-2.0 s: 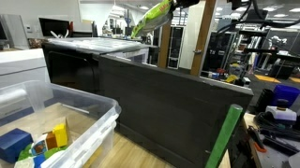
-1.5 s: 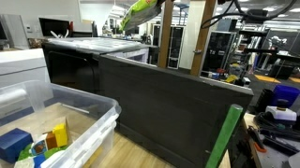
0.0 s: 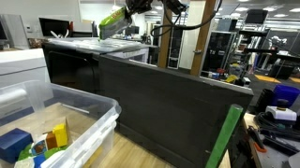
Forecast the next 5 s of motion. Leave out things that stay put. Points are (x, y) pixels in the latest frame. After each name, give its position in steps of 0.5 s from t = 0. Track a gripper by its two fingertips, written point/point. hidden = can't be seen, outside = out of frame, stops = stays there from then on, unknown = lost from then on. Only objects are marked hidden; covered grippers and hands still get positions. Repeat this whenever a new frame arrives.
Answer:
green snack bag: (115, 24) (114, 23) (111, 28) (109, 33) (108, 37) stops
black two-finger gripper: (125, 12)/(128, 17) (124, 12)/(127, 16) (124, 19)/(132, 23) (125, 26)/(137, 30) (126, 29)/(142, 32) (135, 18)/(149, 23) (148, 12)/(159, 18) (160, 9)/(169, 14) (173, 2)/(181, 5) (188, 14)/(195, 17) (218, 50)/(224, 55)

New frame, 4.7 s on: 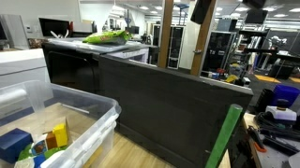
black microwave door with green handle: (169, 113) (169, 113) (169, 113) (169, 113) (169, 113) (169, 113) (166, 108) (156, 91) (153, 89) (151, 87) (140, 83)
black two-finger gripper: (194, 20)/(199, 24) (229, 66)/(236, 70) (265, 111)/(273, 117) outside outside (179, 136)/(183, 142) (138, 91)/(142, 94) (159, 86)/(163, 88) (178, 76)/(180, 78) (180, 68)/(182, 70) (164, 63)/(166, 65)

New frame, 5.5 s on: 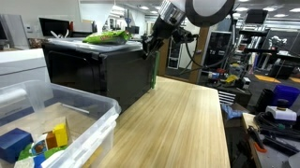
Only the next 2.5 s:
black two-finger gripper: (143, 57)/(145, 59) (150, 65)/(152, 67) (169, 50)/(171, 51) (184, 37)/(186, 39) (190, 35)/(192, 36) (196, 32)/(199, 33)

